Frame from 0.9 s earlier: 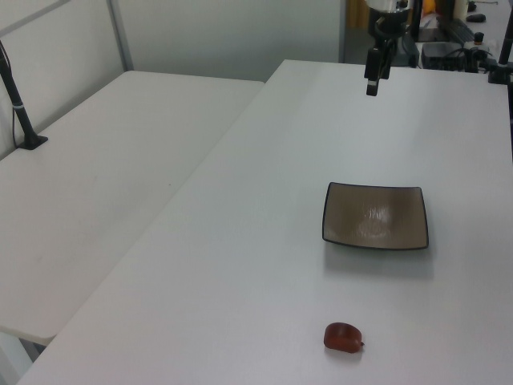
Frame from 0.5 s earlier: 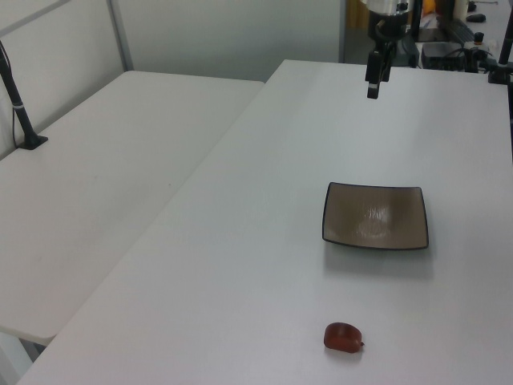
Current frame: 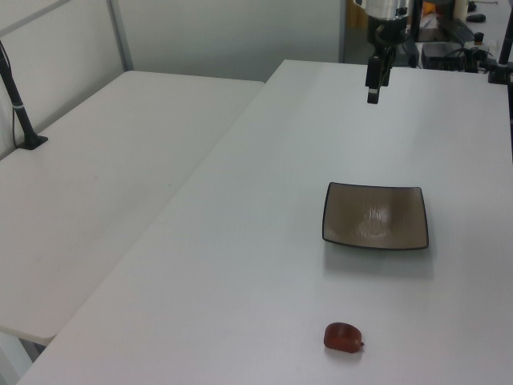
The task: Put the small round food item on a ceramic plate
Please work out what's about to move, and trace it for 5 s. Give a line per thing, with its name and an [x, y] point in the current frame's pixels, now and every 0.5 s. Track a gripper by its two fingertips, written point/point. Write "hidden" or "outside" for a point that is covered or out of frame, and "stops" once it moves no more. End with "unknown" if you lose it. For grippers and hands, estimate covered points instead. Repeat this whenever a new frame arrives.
small reddish-brown food item: [343, 338] [343, 338] [343, 338] [343, 338] [343, 338] [341, 333] [348, 280] [351, 220] [358, 197] [376, 206] [373, 215]
gripper: [384, 88]/[374, 105] [372, 118]/[367, 137] [358, 189]/[355, 213] [350, 276]/[349, 312] [345, 327]/[343, 368] [335, 346]/[333, 359] [331, 305]/[331, 311] [346, 223]/[347, 228] [354, 201]/[354, 207] [355, 187]/[357, 217] [354, 172]/[354, 201]

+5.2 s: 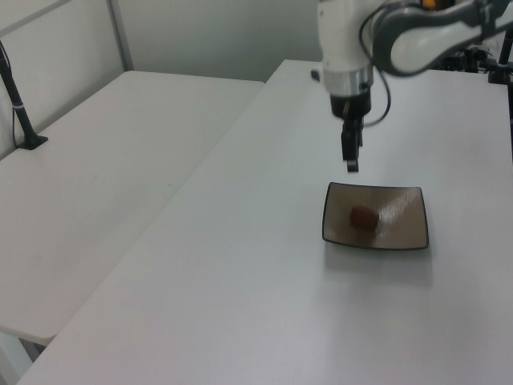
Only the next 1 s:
gripper: [358, 154]/[355, 180] [395, 79]/[388, 95] [401, 77]/[390, 90]

